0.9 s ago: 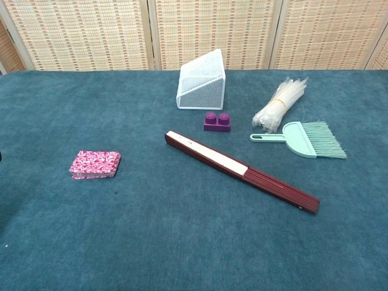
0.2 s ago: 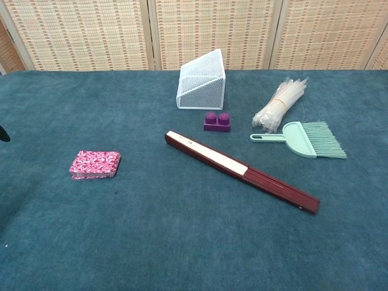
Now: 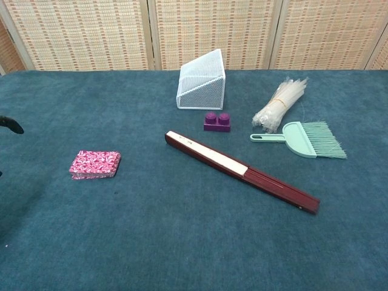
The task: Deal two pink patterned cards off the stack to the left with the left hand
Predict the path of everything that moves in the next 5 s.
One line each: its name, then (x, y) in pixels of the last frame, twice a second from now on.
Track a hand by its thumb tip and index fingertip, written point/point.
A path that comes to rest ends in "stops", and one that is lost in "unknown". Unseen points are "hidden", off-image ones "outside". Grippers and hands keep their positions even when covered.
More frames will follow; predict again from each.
left robot hand: (1, 173)/(22, 133) (46, 173)/(60, 141) (70, 176)/(79, 147) (79, 176)/(87, 149) (85, 176)/(93, 151) (87, 176)/(94, 153) (87, 177)/(95, 150) (92, 179)/(101, 149) (96, 178)/(105, 151) (95, 177)/(102, 154) (89, 174)/(96, 152)

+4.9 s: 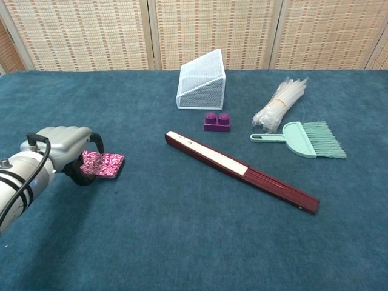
pink patterned card: (99, 164) (68, 155) (46, 158) (31, 165) (30, 167) hidden hidden hidden hidden hidden (30, 167)
pink patterned card: hidden (99, 165) (99, 165) (99, 165) (99, 165) (99, 165) (99, 165) (100, 165) (101, 164) (73, 165) (26, 186)
left robot hand: (95, 176)/(102, 153) (62, 168)/(72, 144) (39, 171)/(50, 148) (26, 178)/(37, 153) (44, 180)/(57, 146) (90, 181)/(102, 150) (99, 179)/(109, 152) (101, 178)/(109, 154) (101, 176)/(109, 153) (73, 180)/(84, 154) (23, 201)/(37, 173)

